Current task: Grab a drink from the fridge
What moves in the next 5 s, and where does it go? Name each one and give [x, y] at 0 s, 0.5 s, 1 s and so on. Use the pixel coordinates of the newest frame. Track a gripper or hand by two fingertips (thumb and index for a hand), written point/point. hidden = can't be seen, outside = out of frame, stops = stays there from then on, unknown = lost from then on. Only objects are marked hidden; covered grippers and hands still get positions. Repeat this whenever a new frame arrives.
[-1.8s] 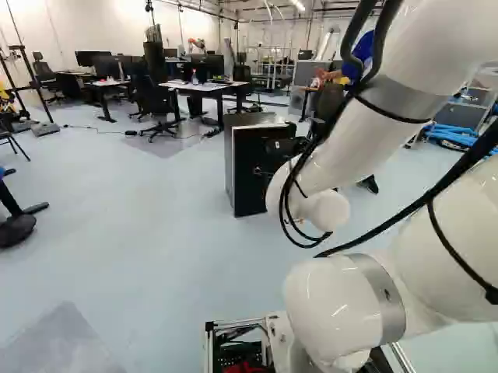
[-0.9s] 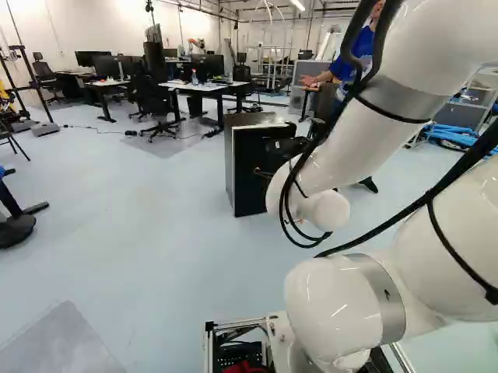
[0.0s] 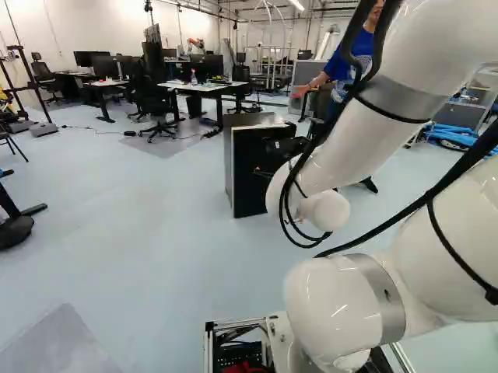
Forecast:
black mini fridge door: [263, 170] [264, 173] [265, 175] [267, 179] [268, 183] [270, 188] [272, 192] [281, 197] [289, 200] stops
human hand: [296, 87]/[291, 96] [305, 90]/[303, 98] [360, 103]/[362, 110] [434, 125]/[437, 132] [451, 132]/[455, 139] [482, 127]/[484, 134] outside outside outside outside outside

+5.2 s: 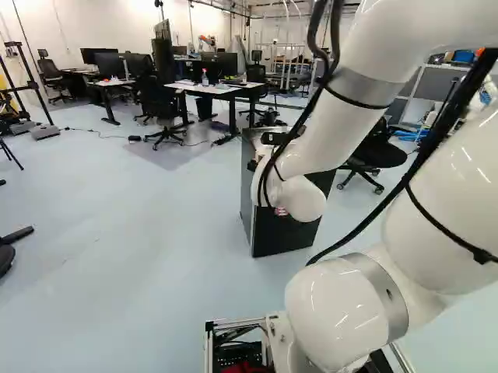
black mini fridge door: [291, 200] [291, 200] [291, 200] [291, 200] [291, 200] [291, 200] [291, 200] [291, 201] [292, 204] [294, 208] [296, 211]
robot's right gripper: [254, 161]/[288, 164] [256, 163]/[288, 169] [255, 166]/[286, 173] [254, 166]/[284, 175] [254, 166]/[282, 175] [255, 161]/[280, 173] [258, 158]/[281, 172] [262, 159]/[284, 174] [267, 163]/[289, 180] [271, 172]/[295, 189] [273, 179]/[299, 197]

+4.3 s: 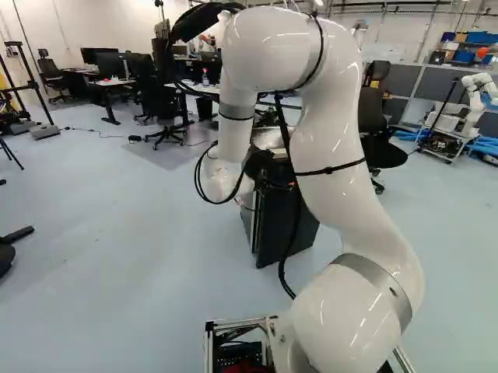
black mini fridge door: [293, 207] [295, 209] [297, 212] [299, 215] [299, 215] [299, 215] [302, 217] [307, 221] [314, 225] [323, 228] [332, 230]
robot's right gripper: [269, 168]/[292, 185] [273, 177]/[298, 195] [273, 180]/[297, 199] [273, 177]/[296, 197] [277, 174]/[298, 195] [284, 174]/[304, 197] [293, 177]/[311, 201] [304, 182]/[322, 208] [316, 188]/[333, 216] [331, 194]/[345, 224] [348, 199]/[357, 230]

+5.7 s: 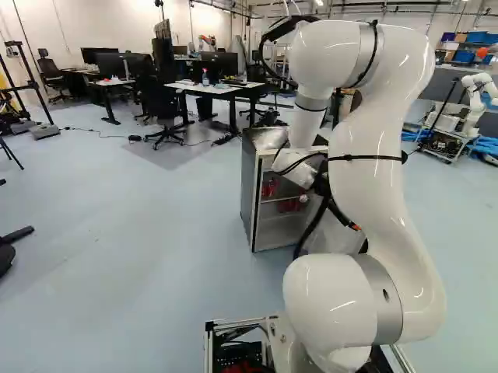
black mini fridge door: [348, 230] [359, 227] [367, 222] [371, 219] stops
robot's right gripper: [369, 198]/[369, 229] [384, 197]/[381, 226] [401, 193]/[398, 223] [417, 190]/[416, 221] [417, 187]/[426, 218] [403, 180]/[423, 209] [378, 173]/[406, 198] [350, 169]/[382, 189] [322, 174]/[354, 187] [303, 180]/[333, 188] [287, 186]/[316, 189]

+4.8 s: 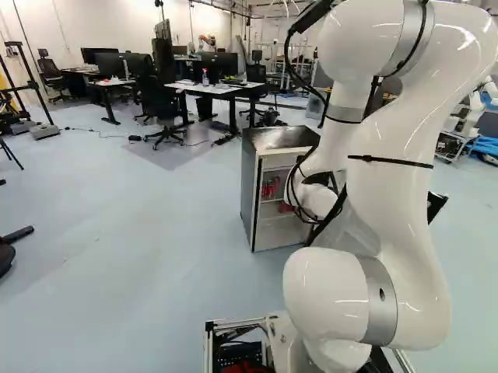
robot's right gripper: [293, 183]/[322, 188] [284, 189]/[312, 191] [283, 190]/[309, 193] [282, 190]/[307, 193] [281, 189]/[305, 191] [281, 188]/[304, 191] [283, 191]/[306, 194] [285, 192]/[308, 196] [287, 190]/[308, 194] [287, 187]/[308, 191] [287, 185]/[308, 189]

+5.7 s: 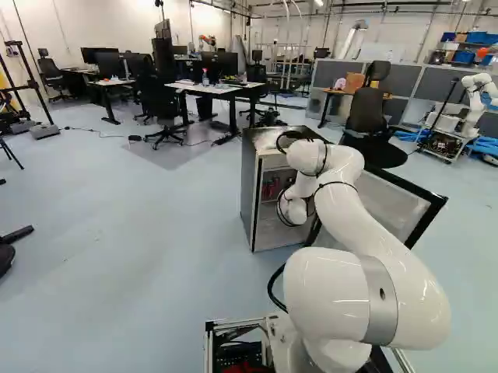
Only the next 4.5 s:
robot's right gripper: [289, 184]/[307, 188] [290, 184]/[308, 187] [289, 182]/[306, 185] [289, 180]/[307, 183] [289, 179]/[305, 182] [287, 179]/[303, 183] stops

